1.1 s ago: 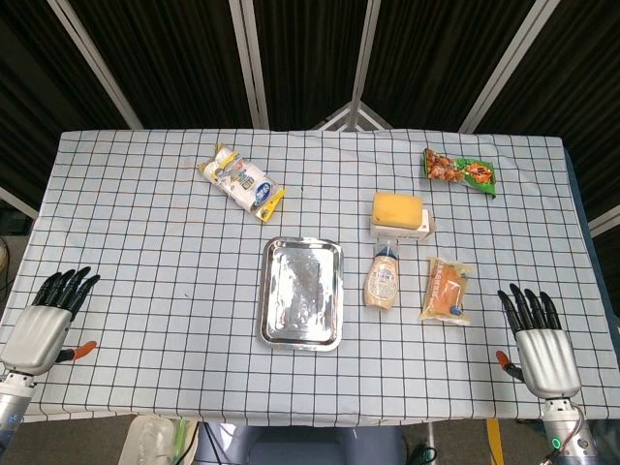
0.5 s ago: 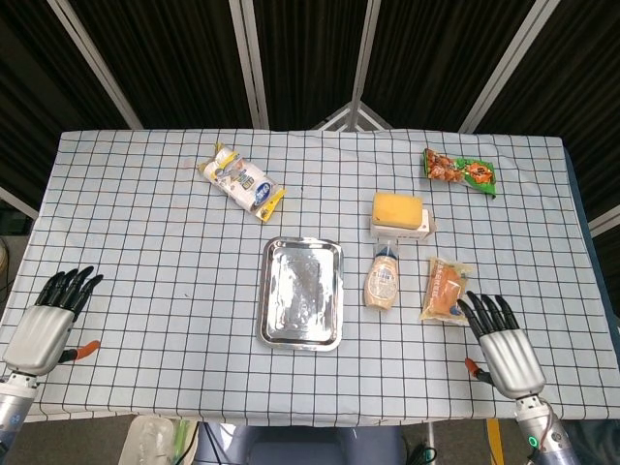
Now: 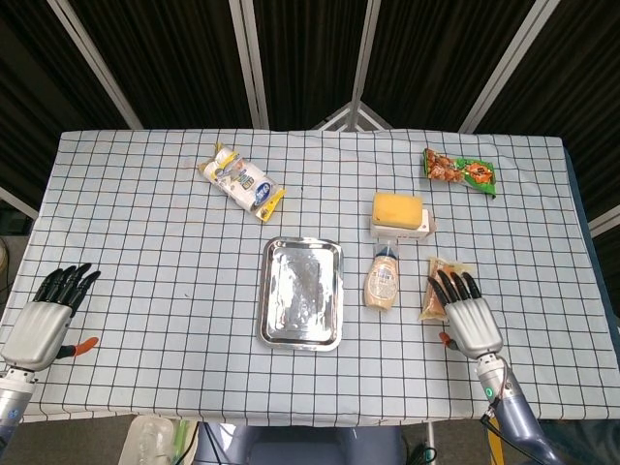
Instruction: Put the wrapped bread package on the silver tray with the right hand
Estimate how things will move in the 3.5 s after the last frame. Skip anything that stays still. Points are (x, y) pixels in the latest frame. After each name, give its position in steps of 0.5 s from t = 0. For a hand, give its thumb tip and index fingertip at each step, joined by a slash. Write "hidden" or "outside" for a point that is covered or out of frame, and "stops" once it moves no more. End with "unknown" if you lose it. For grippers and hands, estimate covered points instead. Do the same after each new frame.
wrapped bread package: (447, 291) (447, 291) (447, 293) (439, 296) (383, 292) (332, 294) (320, 295) (319, 294)
right robot hand: (441, 333)/(429, 278) (439, 324)/(428, 269) (433, 314)/(425, 285) (427, 315)/(419, 294) (370, 310)/(360, 287) (319, 304)/(311, 281) (306, 309)/(293, 272) (343, 318)/(326, 263)

